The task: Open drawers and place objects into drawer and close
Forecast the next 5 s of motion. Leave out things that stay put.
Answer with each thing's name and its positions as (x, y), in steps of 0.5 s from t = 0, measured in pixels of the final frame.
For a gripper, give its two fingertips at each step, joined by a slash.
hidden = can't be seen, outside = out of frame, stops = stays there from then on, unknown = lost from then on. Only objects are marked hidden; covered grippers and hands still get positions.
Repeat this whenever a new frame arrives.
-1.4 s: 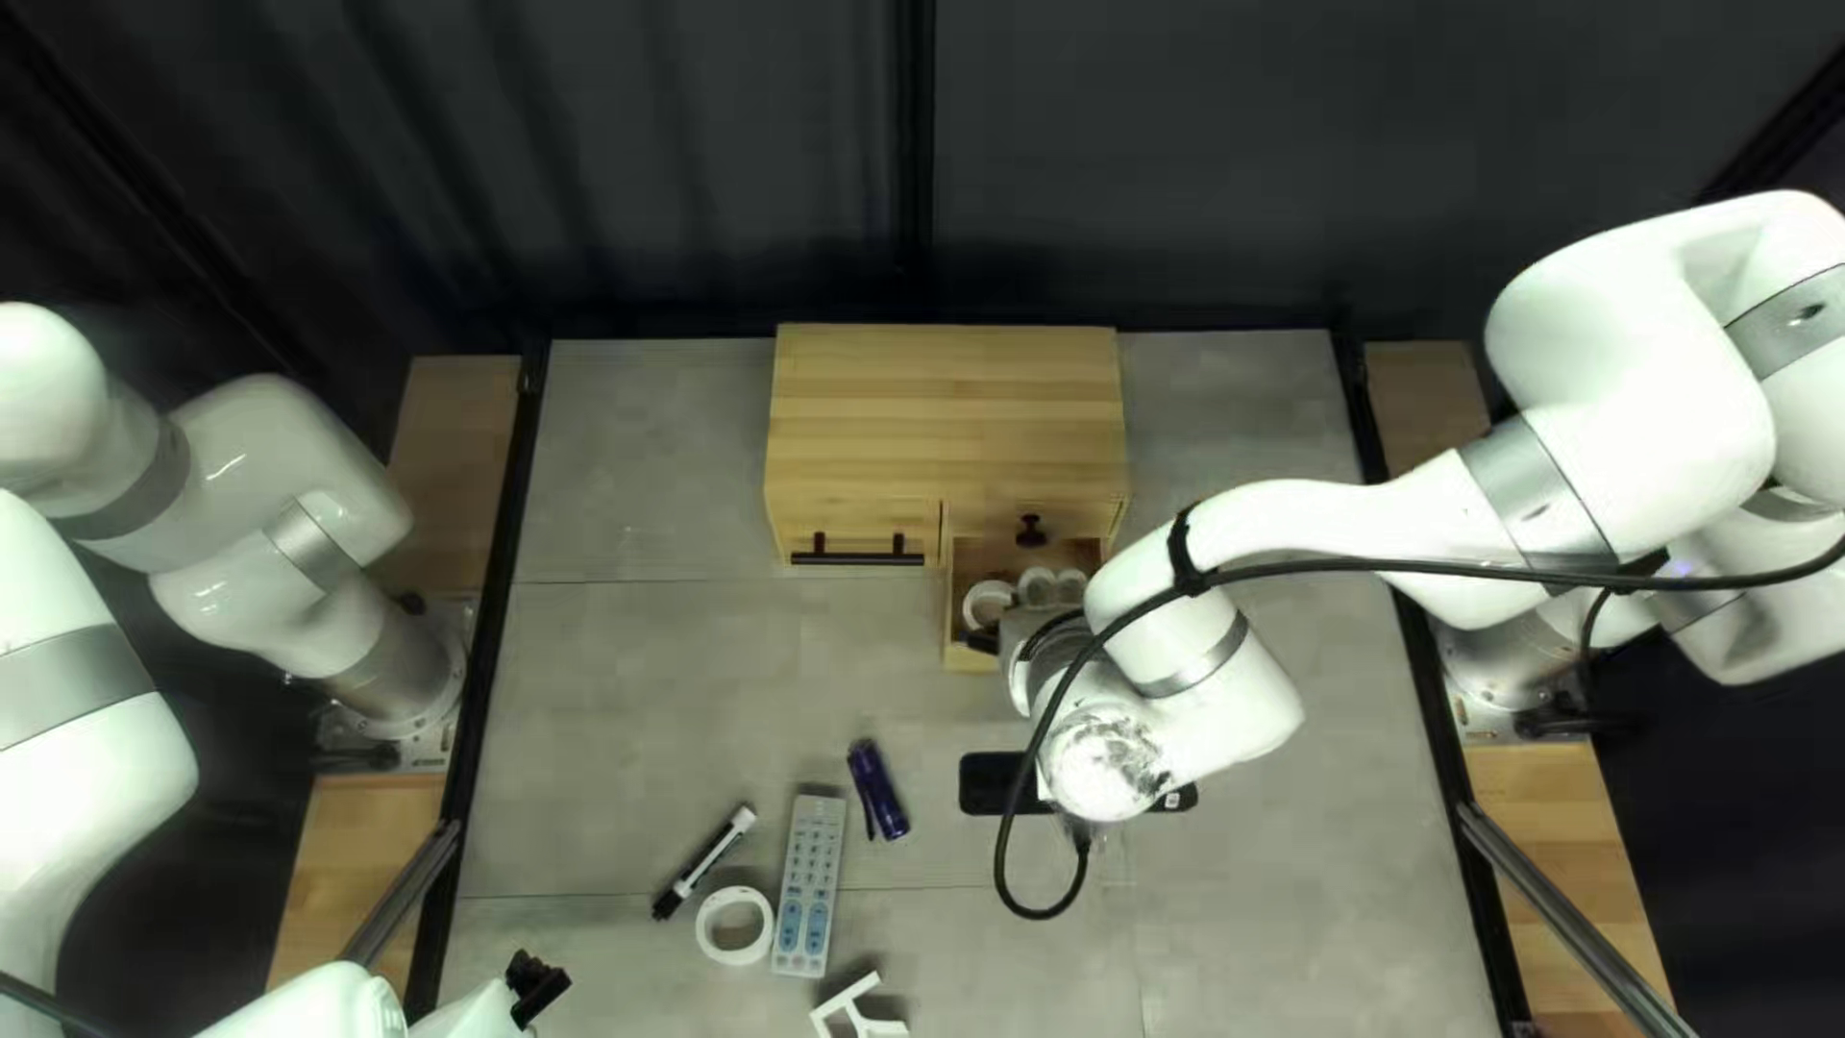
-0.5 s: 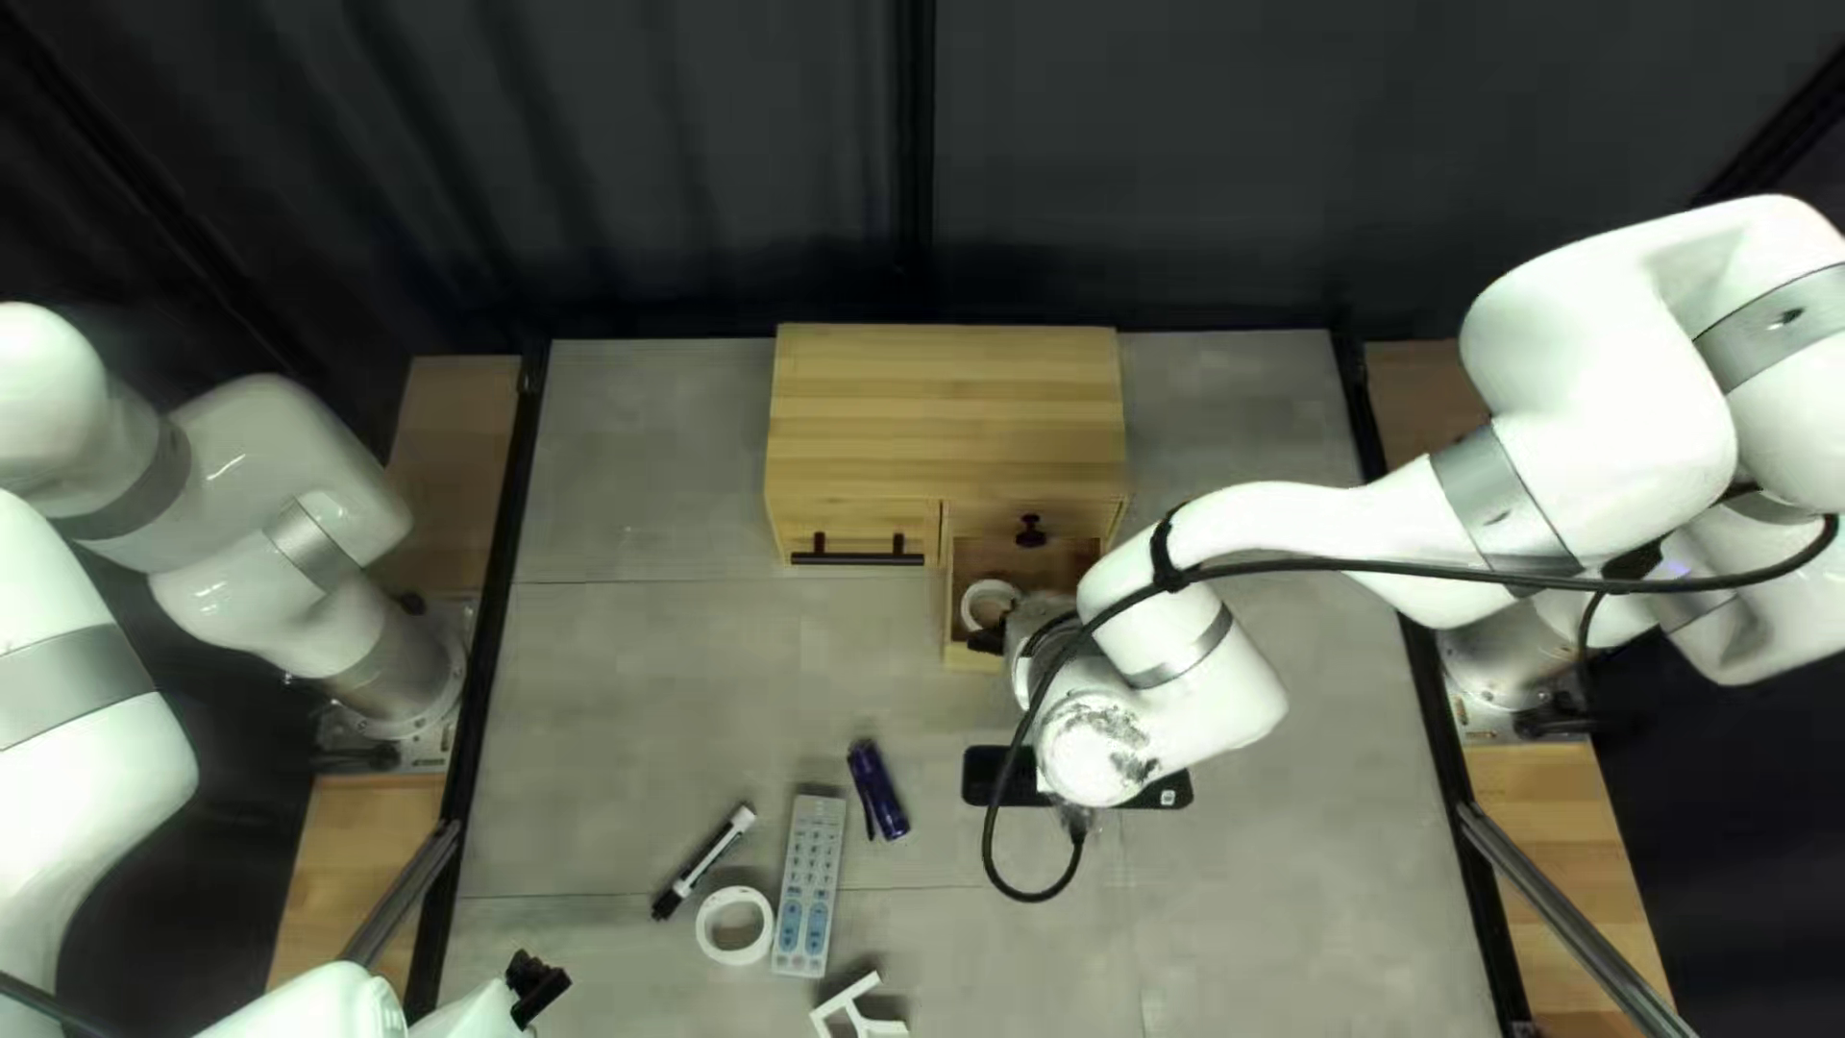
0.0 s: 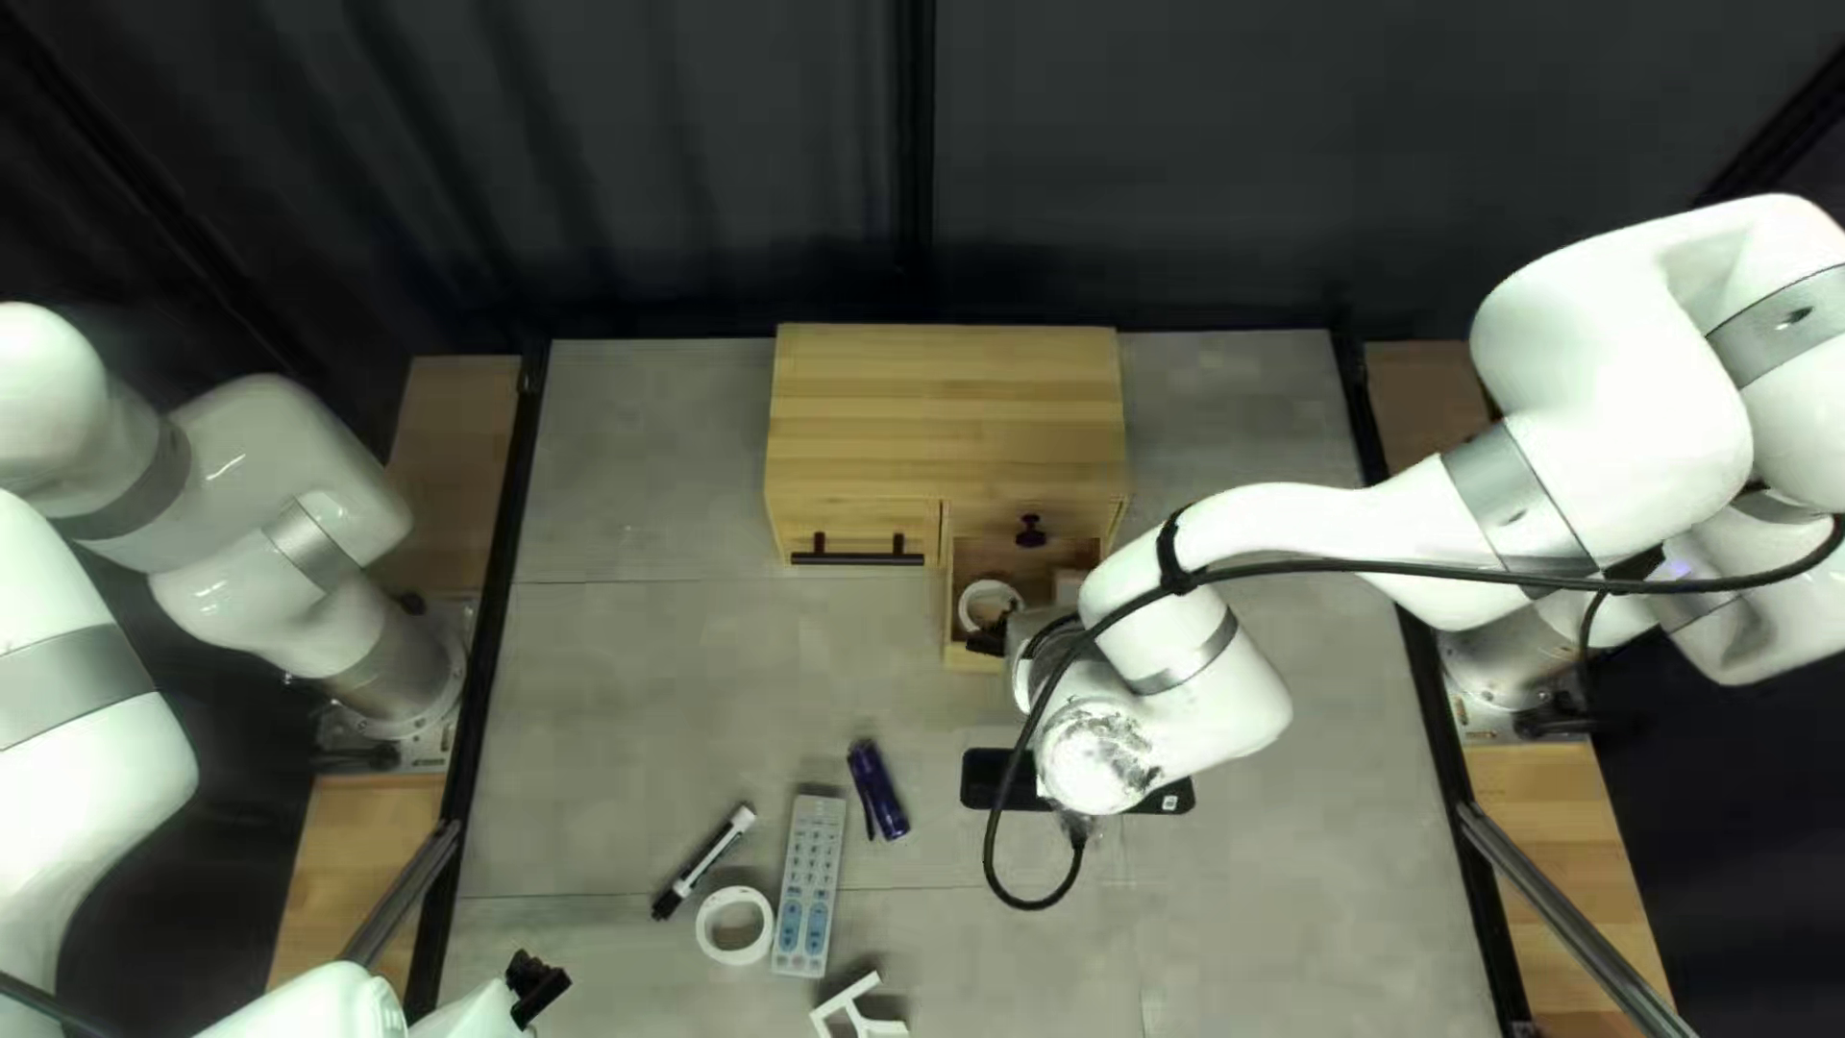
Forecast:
blue flashlight with strap: (879, 790) (879, 790) (879, 790) (879, 790) (879, 790) (879, 790) (879, 790) (881, 788) (918, 740) (950, 707) (963, 704)
right gripper: (1006, 608)/(1107, 605) (969, 669)/(1072, 658) (932, 730)/(1037, 711) (901, 774)/(1005, 744) (878, 797)/(976, 751) (866, 810)/(949, 762) (868, 810)/(925, 778) (872, 808)/(904, 791) (913, 762)/(945, 745) (966, 712)/(990, 699) (1003, 701)/(1040, 679)

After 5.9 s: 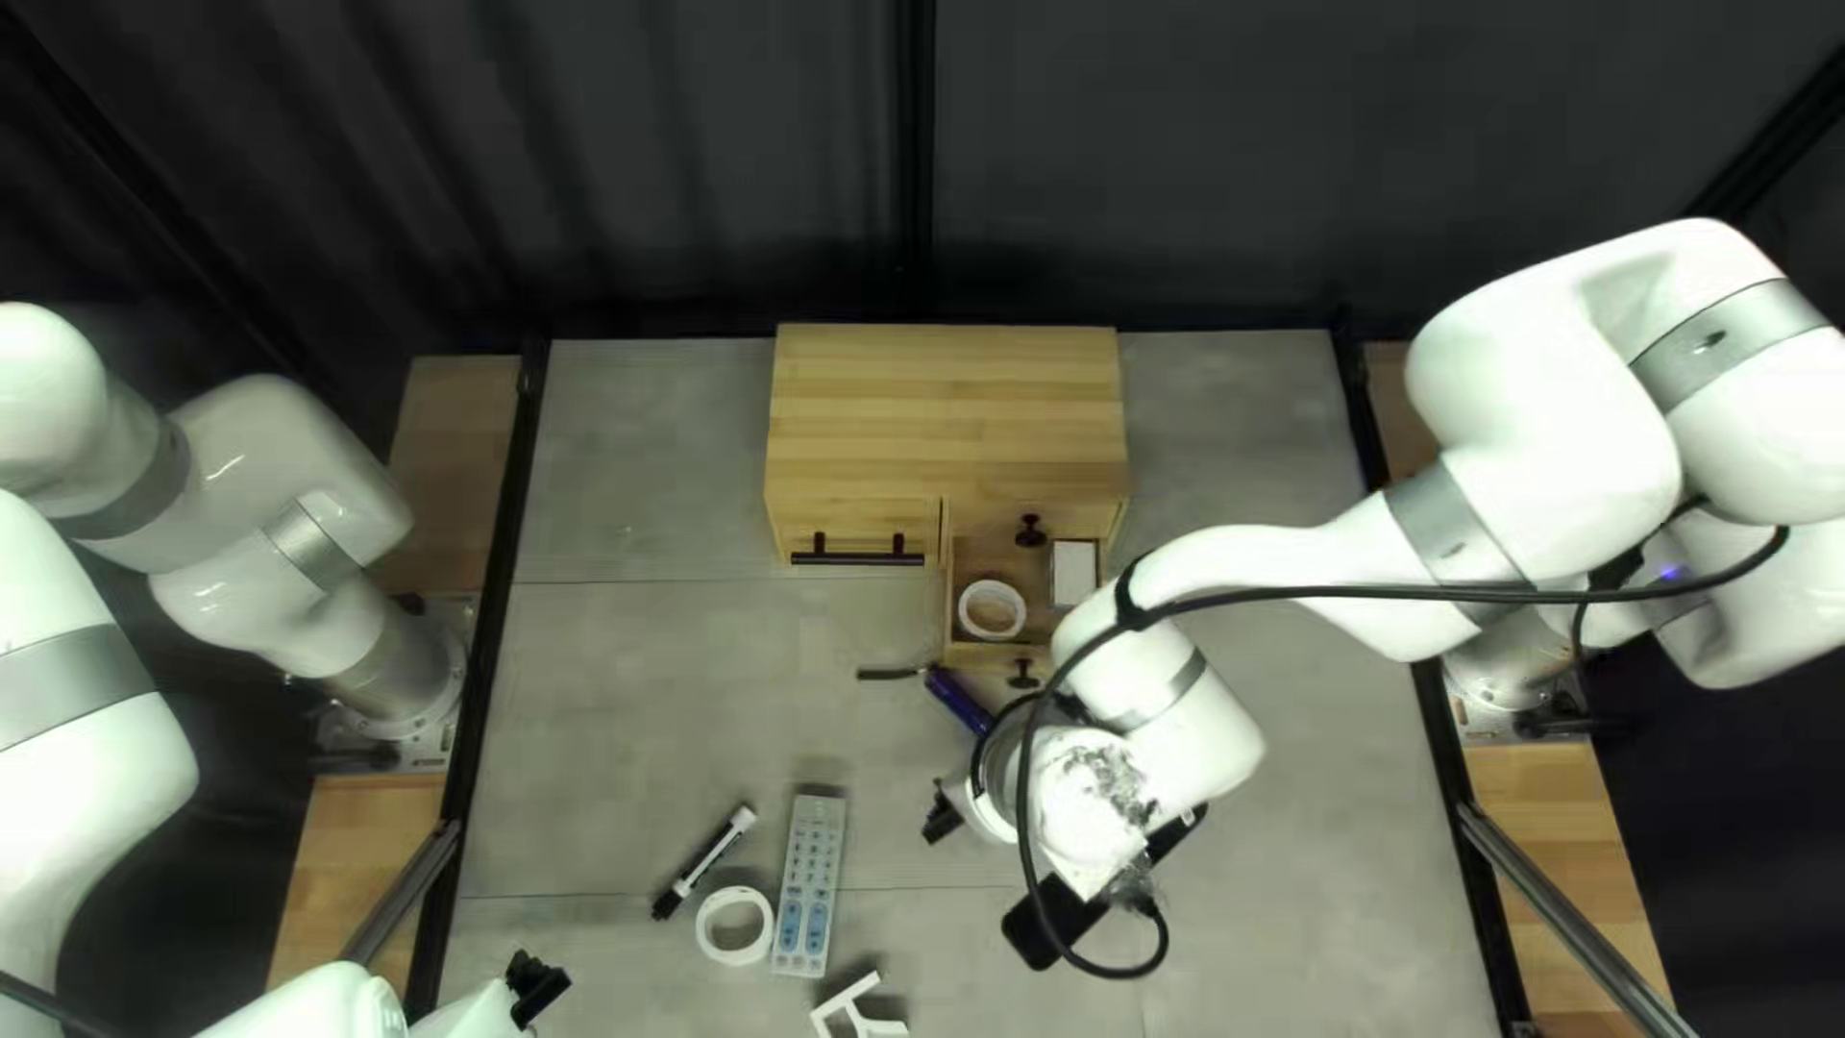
right gripper: (937, 784)/(1026, 718) (924, 774)/(1013, 705) (918, 766)/(1004, 697) (910, 764)/(997, 695) (916, 757)/(989, 699) (922, 753)/(985, 704) (910, 766)/(993, 699) (927, 750)/(978, 711) (949, 734)/(960, 725) (937, 748)/(968, 724) (904, 773)/(987, 706)

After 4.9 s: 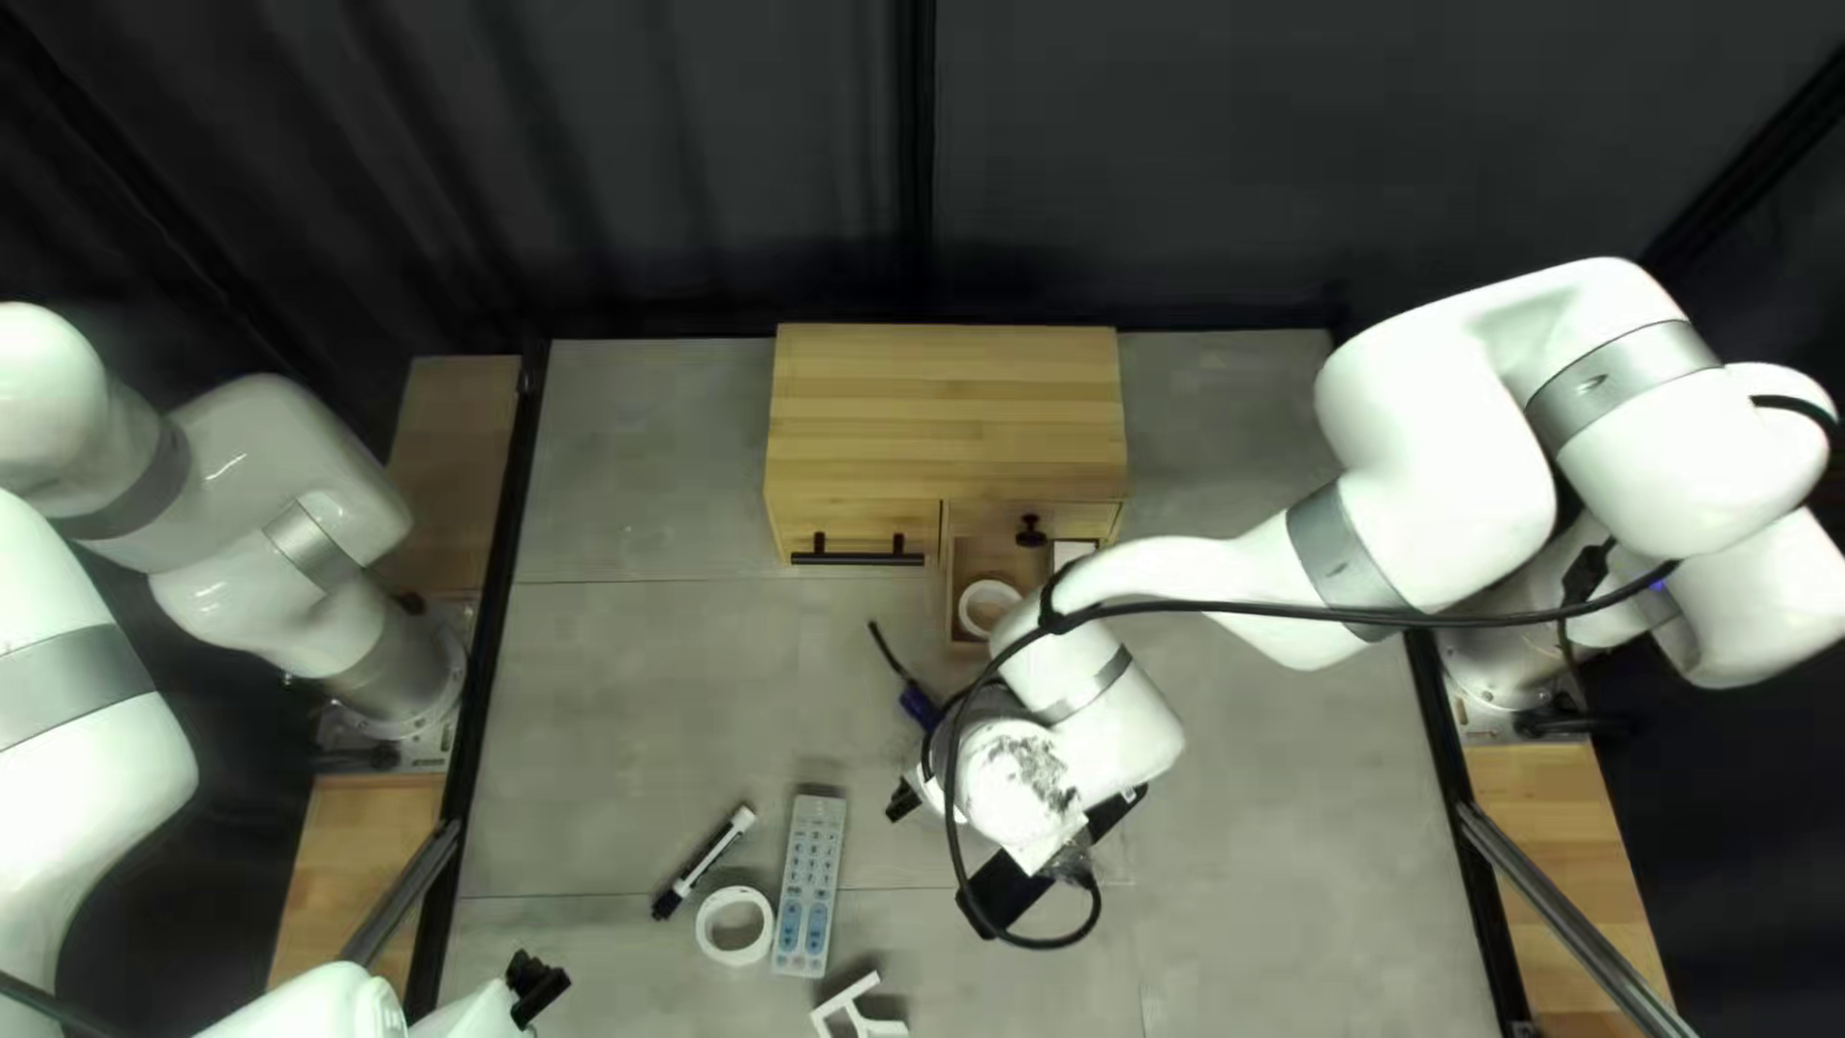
blue flashlight with strap: (940, 727) (940, 727) (938, 727) (937, 727) (937, 727) (937, 727) (935, 729) (937, 711) (992, 639) (1038, 617) (1027, 619)
right gripper: (905, 776)/(989, 709) (900, 763)/(982, 698) (922, 745)/(967, 709) (933, 738)/(960, 716) (901, 773)/(983, 706) (897, 769)/(976, 706) (913, 753)/(958, 719) (928, 731)/(959, 708) (988, 662)/(1018, 640) (1030, 633)/(1060, 612) (1011, 646)/(1069, 609)

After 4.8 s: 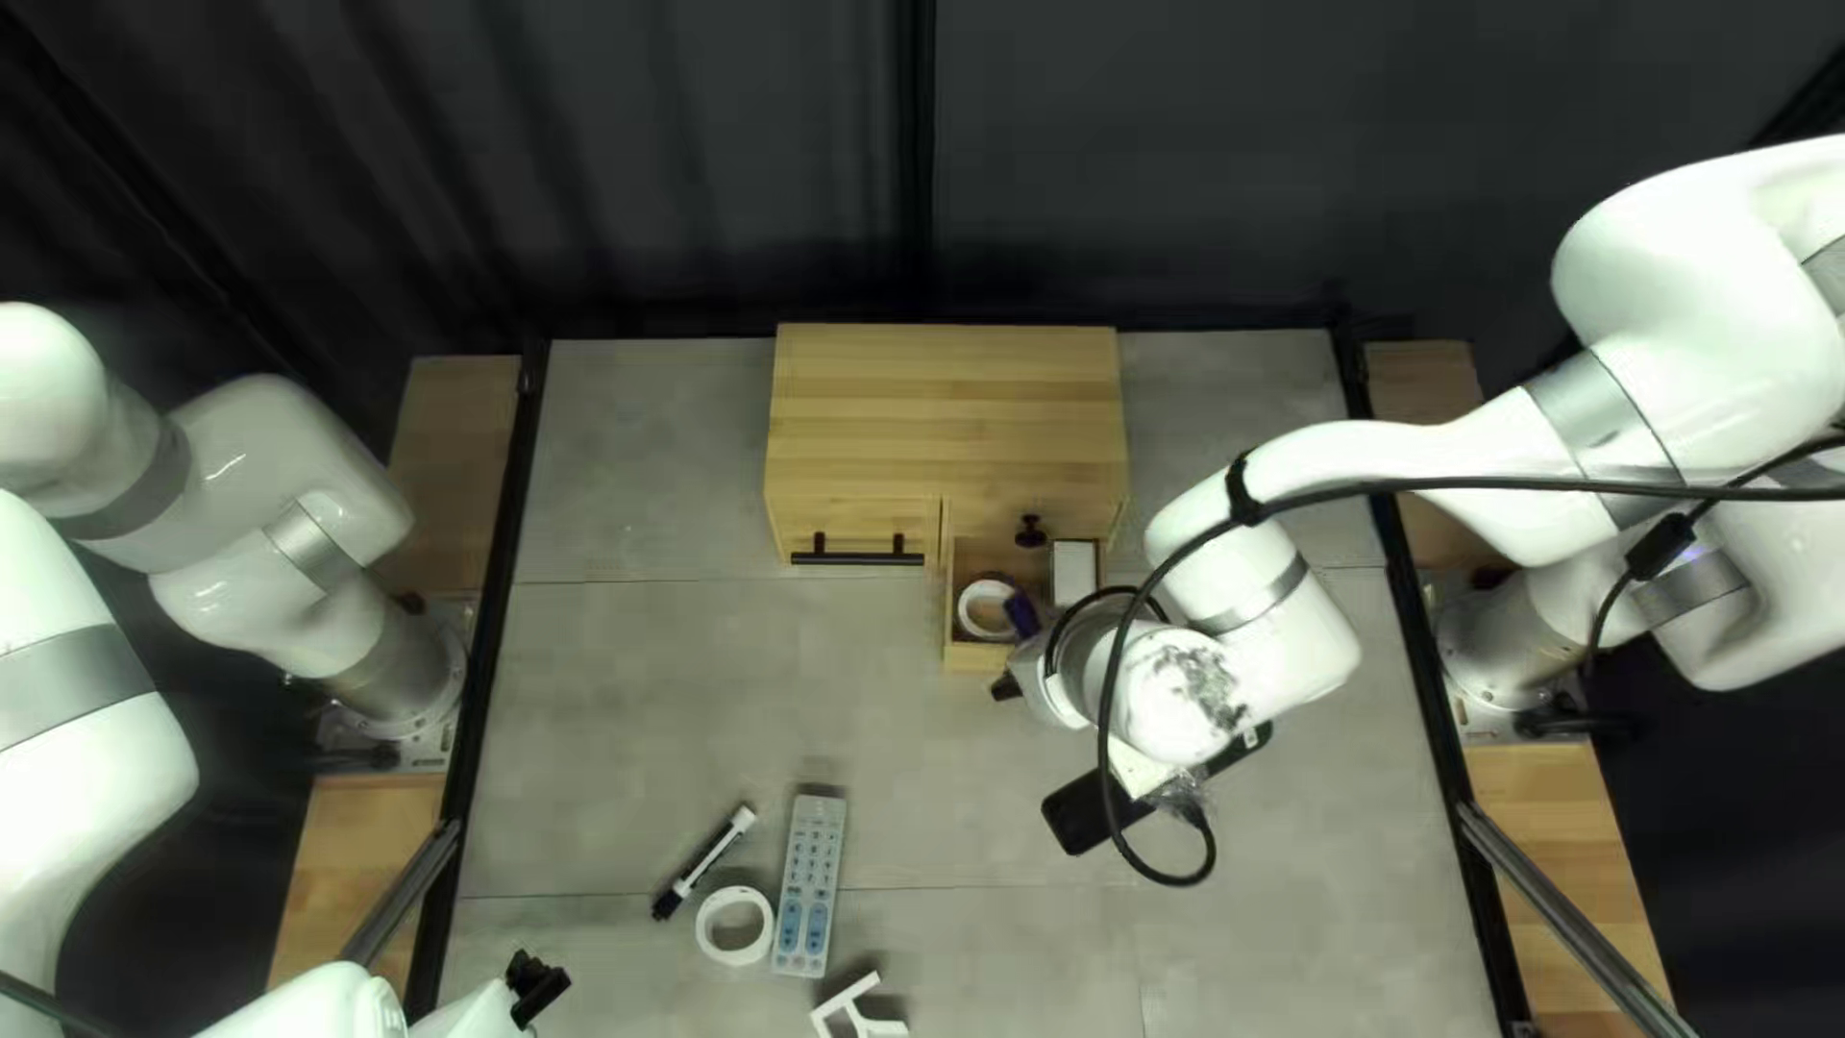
blue flashlight with strap: (1038, 631) (1012, 603) (1012, 603) (1012, 603) (1012, 603) (1012, 603) hidden hidden hidden hidden hidden
right gripper: (1026, 640)/(1058, 617) (988, 655)/(1084, 597) (982, 658)/(1079, 604) (975, 661)/(1072, 610) (967, 661)/(1062, 614) (961, 639)/(1061, 605) (955, 627)/(1063, 610) (954, 608)/(1064, 606) (960, 597)/(1057, 601) (968, 587)/(1047, 596) (991, 581)/(1024, 587)

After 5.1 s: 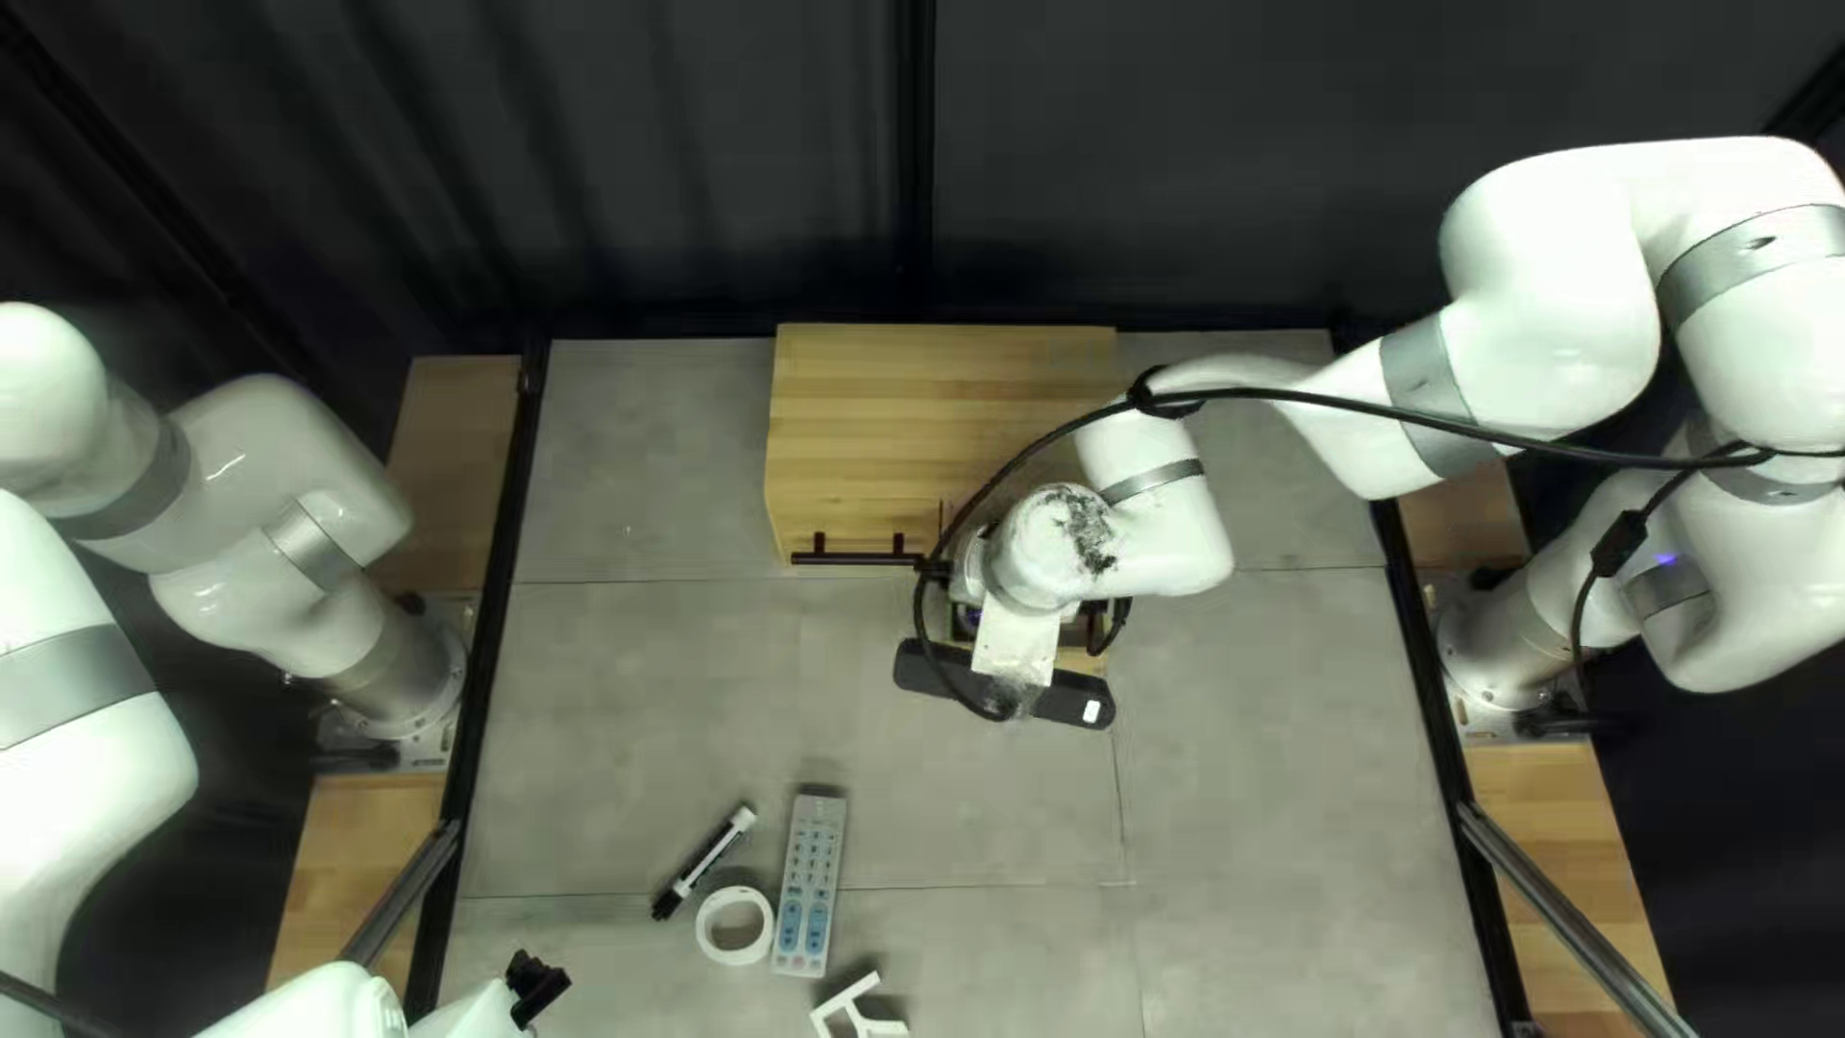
right gripper: (995, 580)/(1020, 585) (978, 585)/(1035, 591) (972, 634)/(1060, 630) (976, 697)/(1082, 682) (972, 696)/(1079, 685) (969, 695)/(1076, 689) (966, 689)/(1073, 685) (973, 686)/(1080, 683) (975, 684)/(1076, 681) (992, 680)/(1055, 678) (1015, 675)/(1032, 675)

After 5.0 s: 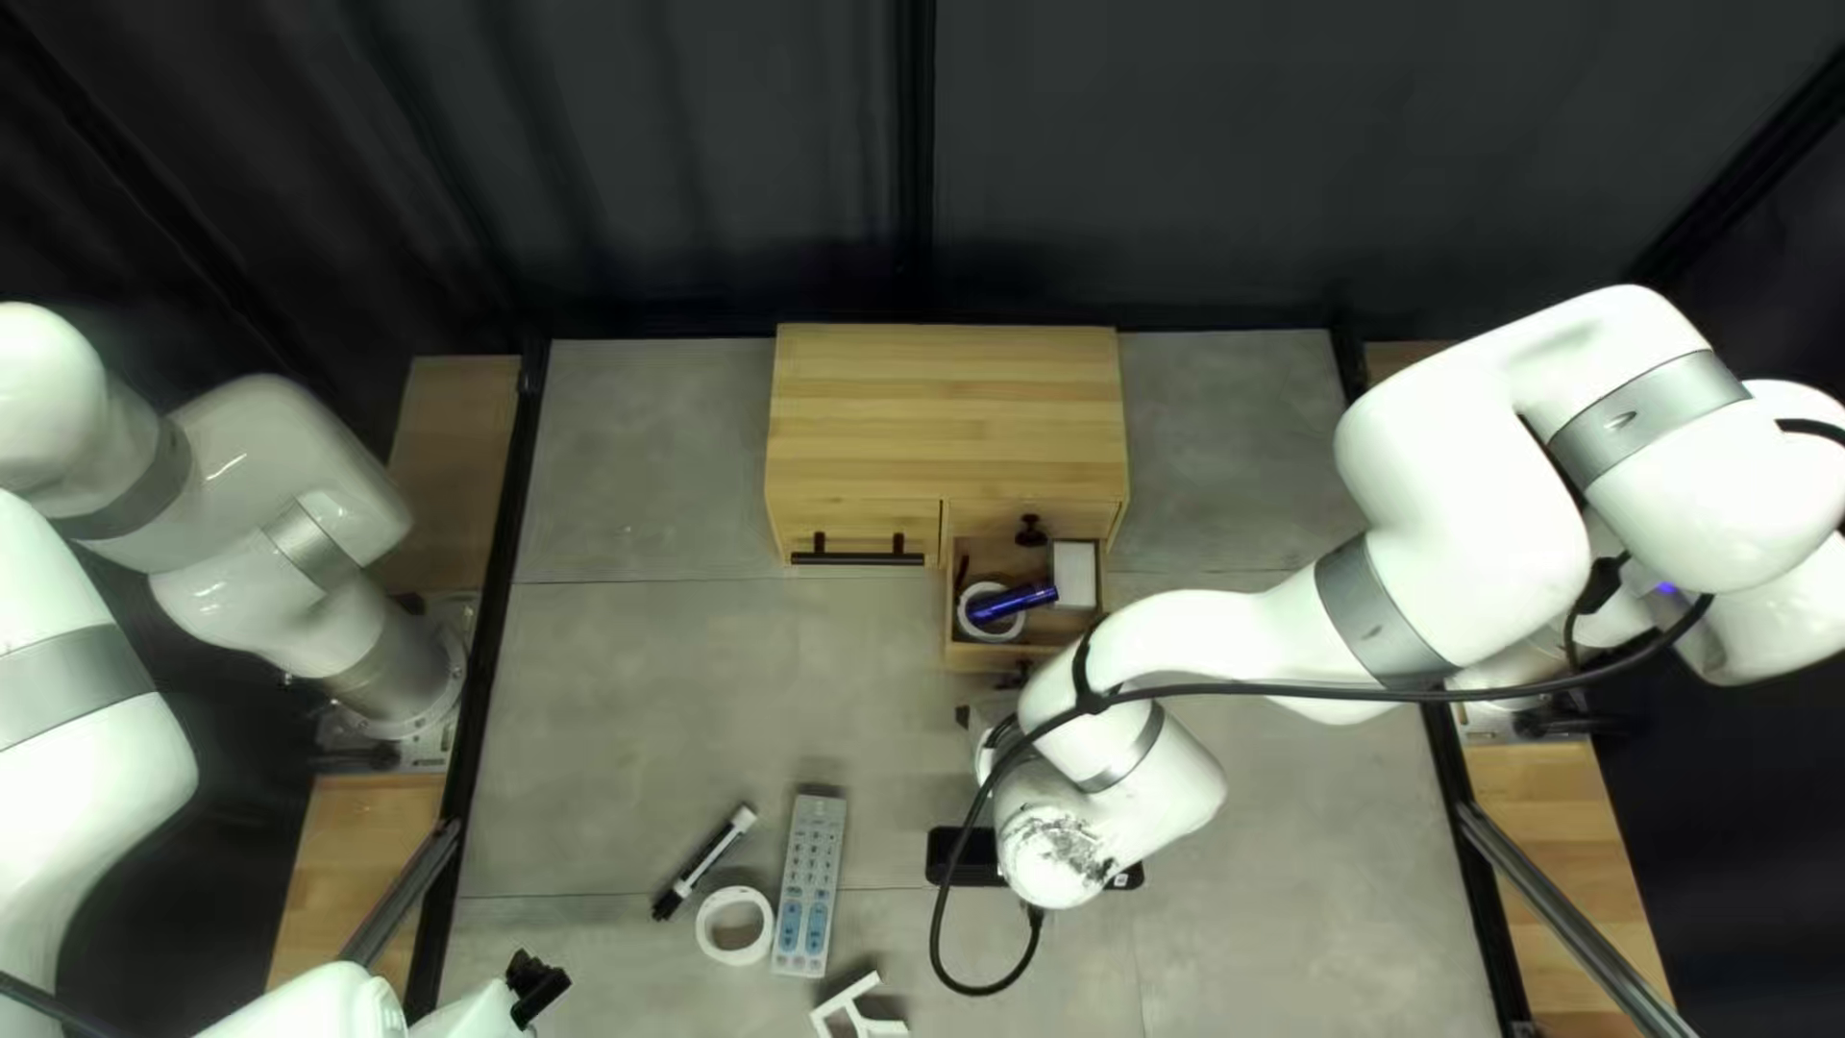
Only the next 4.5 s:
right gripper: (1015, 675)/(1032, 675) (1013, 685)/(1030, 685) (1014, 692)/(1031, 692) (1003, 696)/(1043, 695) (984, 697)/(1061, 695) (976, 693)/(1068, 692) (1007, 691)/(1036, 691) (1013, 694)/(1029, 694) (992, 720)/(1076, 693) (995, 765)/(1067, 684)

